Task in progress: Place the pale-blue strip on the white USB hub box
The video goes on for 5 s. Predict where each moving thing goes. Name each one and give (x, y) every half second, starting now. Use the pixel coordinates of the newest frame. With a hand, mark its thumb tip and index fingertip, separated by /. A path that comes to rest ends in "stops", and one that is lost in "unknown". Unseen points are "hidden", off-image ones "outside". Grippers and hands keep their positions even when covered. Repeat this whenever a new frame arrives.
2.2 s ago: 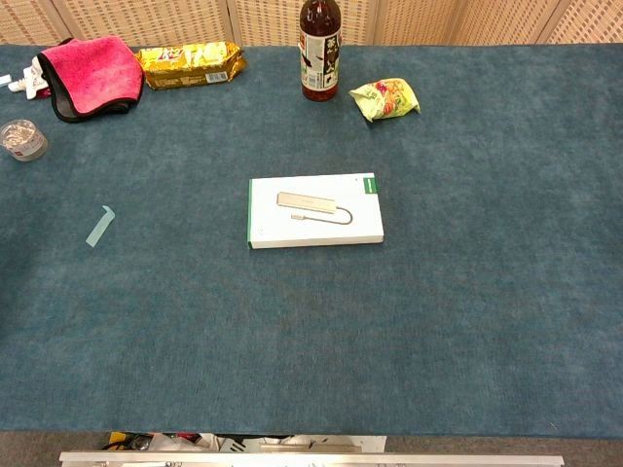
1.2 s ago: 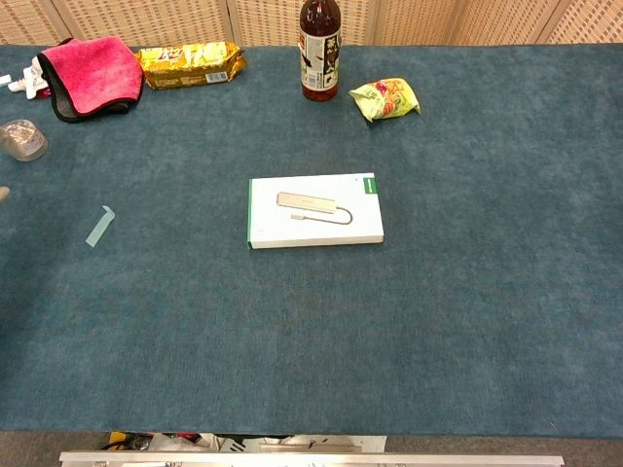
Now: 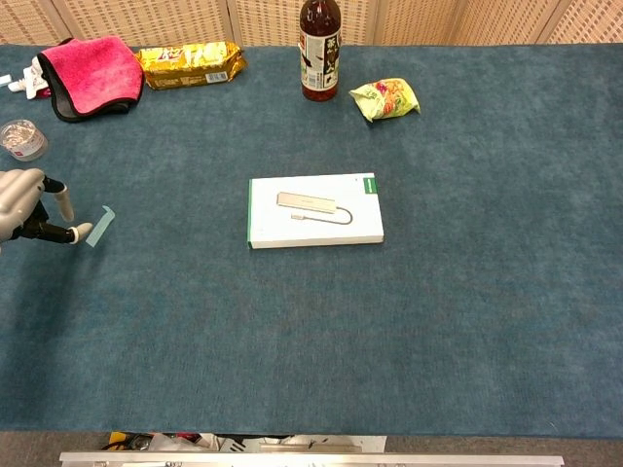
pale-blue strip: (100, 227) (100, 227) (100, 227) (100, 227) (100, 227) (102, 227) (101, 226) (115, 207) (174, 201) (241, 199) (261, 205)
left robot hand: (91, 227)/(69, 219) (104, 229)/(85, 223) (108, 232)/(90, 224) (107, 234)/(93, 225) (107, 235)/(95, 226) (108, 230)/(96, 227) (100, 232)/(94, 228) (111, 214)/(107, 209) (168, 206)/(167, 200) (234, 201)/(236, 194) (253, 206)/(255, 201)

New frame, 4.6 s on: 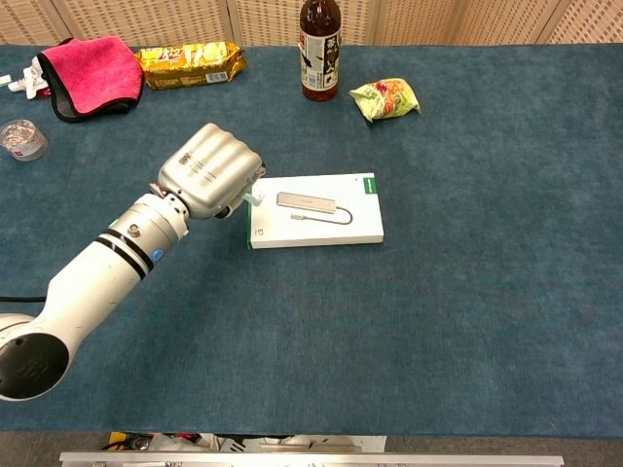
pale-blue strip: (247, 197) (264, 207) (277, 214) hidden hidden hidden hidden hidden (287, 226) (284, 229) hidden
left robot hand: (240, 199)/(241, 194) (257, 208)/(259, 203) (271, 217)/(274, 212) (275, 224)/(278, 219) (279, 228)/(282, 223) (282, 223)/(285, 218) (282, 223)/(285, 218) (283, 223)/(286, 218) (283, 222)/(297, 211) (278, 227)/(304, 208) (273, 232)/(298, 212)

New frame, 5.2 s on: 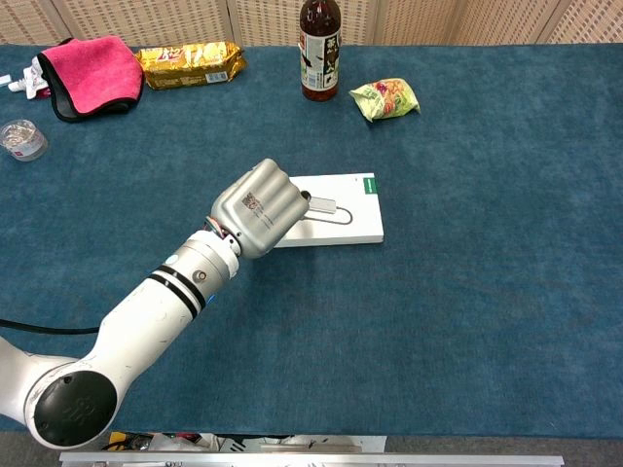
left robot hand: (271, 233)/(296, 214) (274, 239)/(298, 222) (275, 240)/(304, 223) (264, 224)/(296, 200) (225, 189)/(254, 147) (150, 144)/(169, 92) (69, 123)/(84, 78) (25, 126)/(43, 89) (28, 131)/(46, 93) stops
right robot hand: outside outside outside outside (621, 126)/(614, 68) (554, 142)/(525, 89) (442, 145)/(397, 126) (345, 161)/(306, 170) (292, 201)/(262, 214) (292, 222)/(268, 234) (301, 217)/(277, 230)

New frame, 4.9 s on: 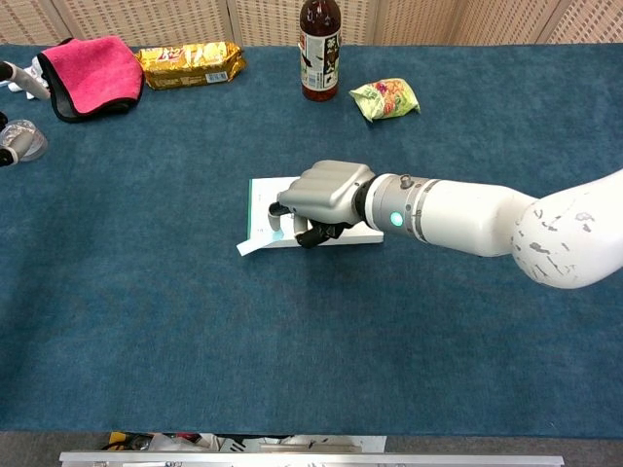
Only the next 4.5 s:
pale-blue strip: (260, 242) (279, 223) (277, 223) (273, 225) (266, 230) (264, 231) (260, 240) stops
right robot hand: (299, 217)/(275, 230) (308, 216)/(284, 230) (309, 218)/(282, 230) (306, 222)/(281, 234) (303, 222)/(276, 234) (301, 222)/(275, 233) (297, 227)/(274, 239) (304, 229)/(278, 240) (310, 226)/(283, 238) (313, 220)/(286, 232)

